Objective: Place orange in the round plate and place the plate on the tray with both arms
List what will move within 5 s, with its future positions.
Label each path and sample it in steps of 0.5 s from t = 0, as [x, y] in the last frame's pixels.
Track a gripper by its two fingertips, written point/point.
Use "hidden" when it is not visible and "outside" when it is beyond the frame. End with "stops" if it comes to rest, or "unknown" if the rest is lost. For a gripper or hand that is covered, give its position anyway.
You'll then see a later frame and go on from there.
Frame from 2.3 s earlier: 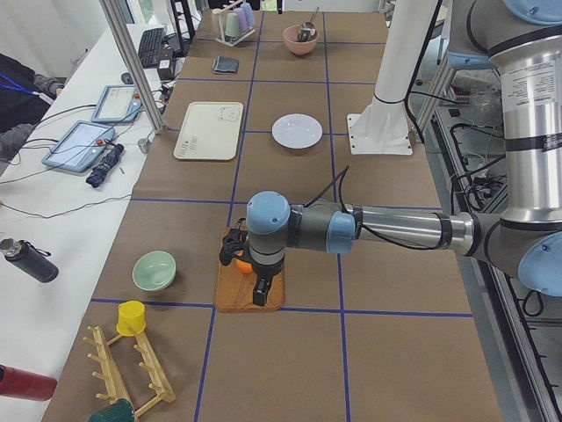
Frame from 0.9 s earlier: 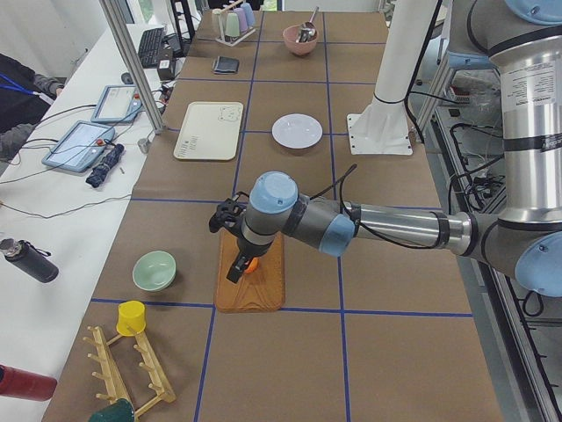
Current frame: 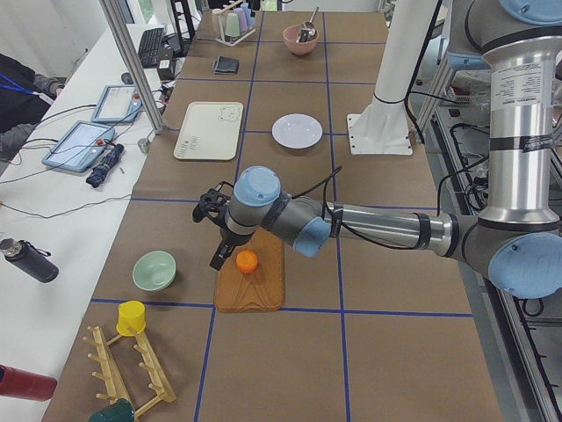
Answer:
orange: [247, 261] [247, 261] [247, 261] [247, 260] [247, 258] [247, 252] [250, 203] [260, 145] [272, 134] [286, 131] [295, 128]
robot's left gripper: [217, 265]/[234, 239] [236, 265]/[247, 240] [242, 271]/[251, 246] [239, 270]/[248, 247] [241, 271]/[249, 249] [245, 262]/[252, 244] [242, 212]/[247, 194] [258, 155]/[259, 140] [284, 135]/[282, 124] [297, 133]/[294, 123] [297, 136]/[294, 125]
robot's right gripper: [254, 15]/[251, 8] [260, 35]/[260, 27] [264, 38]/[264, 31] [264, 39]/[264, 31] [264, 40]/[265, 32] [264, 40]/[264, 33] [264, 40]/[264, 33] [261, 42]/[264, 38] [262, 47]/[269, 45] [270, 57]/[277, 56] [275, 61]/[282, 61]

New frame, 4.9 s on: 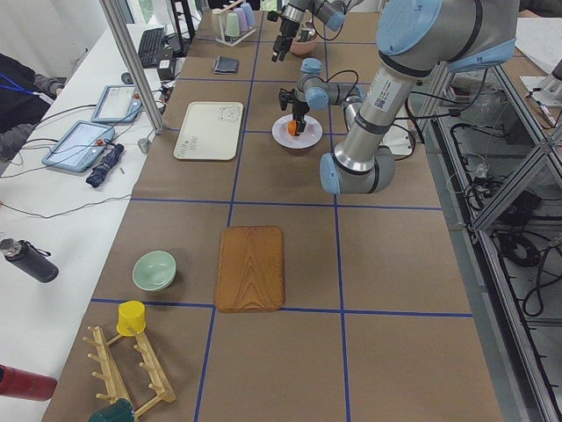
orange: [295, 128] [296, 128] [297, 128] [297, 128] [297, 128] [297, 128] [297, 128] [293, 127] [287, 126] [281, 125] [264, 116]
white round plate: [297, 131] [297, 131] [297, 131] [297, 131] [297, 131] [297, 131] [297, 131] [294, 130] [291, 128] [288, 126] [272, 117]
robot's left gripper: [297, 136]/[294, 126] [294, 130]/[293, 116] [267, 145]/[268, 130] [230, 188]/[238, 172] [205, 255]/[218, 232] [218, 314]/[229, 281] [224, 320]/[233, 286] [223, 320]/[233, 286] [224, 320]/[233, 286] [230, 323]/[238, 289] [238, 324]/[245, 289]
robot's right gripper: [274, 60]/[280, 60] [278, 64]/[284, 64] [287, 76]/[294, 77] [301, 87]/[310, 90] [305, 96]/[316, 101] [305, 104]/[315, 109] [304, 113]/[314, 117] [304, 120]/[312, 123] [303, 121]/[306, 122] [298, 114]/[299, 115] [292, 105]/[293, 106]

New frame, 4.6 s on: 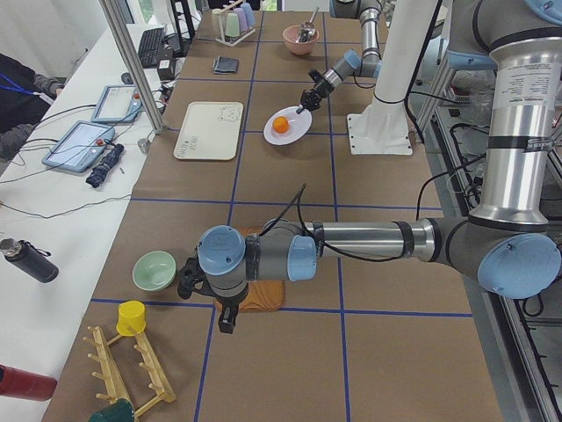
orange: [280, 125] [262, 115] [243, 105] [221, 109] [198, 118] [196, 120] stops
white round plate: [287, 126] [269, 116] [251, 106] [228, 110] [204, 120] [201, 122] [199, 125] stops
robot's left gripper: [231, 323]/[239, 289] [240, 324]/[246, 289] [250, 314]/[253, 279] [251, 311]/[253, 277] [249, 310]/[252, 275] [247, 307]/[250, 273] [246, 306]/[250, 272] [247, 306]/[250, 273] [249, 307]/[252, 274] [252, 310]/[255, 276] [259, 313]/[261, 279]
robot's right gripper: [298, 113]/[298, 114] [290, 104]/[291, 105] [266, 92]/[266, 93] [242, 100]/[243, 100] [220, 108]/[221, 109] [211, 111]/[213, 112] [216, 109]/[223, 114] [219, 102]/[233, 102] [228, 71]/[236, 62] [238, 27]/[237, 17] [258, 8]/[256, 0]

